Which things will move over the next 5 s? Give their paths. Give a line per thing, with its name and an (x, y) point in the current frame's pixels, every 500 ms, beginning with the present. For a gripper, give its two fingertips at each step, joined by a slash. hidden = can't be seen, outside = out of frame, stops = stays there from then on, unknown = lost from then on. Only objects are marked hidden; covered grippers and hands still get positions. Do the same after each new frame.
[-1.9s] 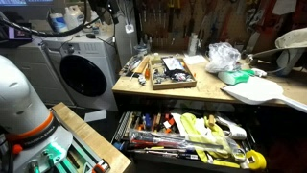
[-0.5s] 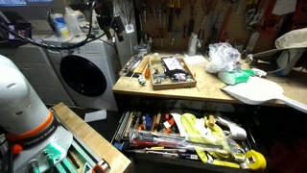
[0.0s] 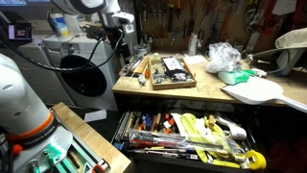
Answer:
gripper: (128, 64)/(120, 58) (132, 75)/(126, 67) (133, 78)/(127, 70) (141, 83)/(135, 73) (144, 81)/(139, 72) (144, 80)/(141, 75) (144, 79)/(143, 77) (144, 77)/(143, 76) (143, 76)/(142, 75) (142, 77)/(141, 77) (140, 79)/(138, 78)

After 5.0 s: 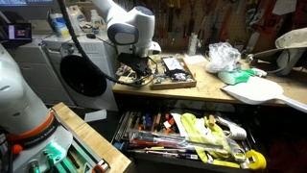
gripper: (140, 79)/(138, 78) (137, 78)/(136, 77) (140, 79)/(131, 76) (144, 75)/(130, 72) (138, 70)/(124, 70) (138, 70)/(124, 71) (136, 74)/(123, 75) (137, 77)/(124, 78) (138, 79)/(125, 80) stops

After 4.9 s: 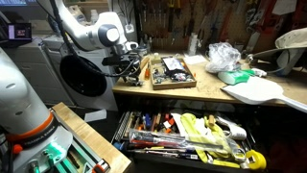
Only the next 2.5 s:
gripper: (138, 80)/(126, 81) (138, 79)/(128, 80) (137, 77)/(131, 78) (139, 74)/(129, 76) (140, 74)/(126, 73) (140, 60)/(126, 58)

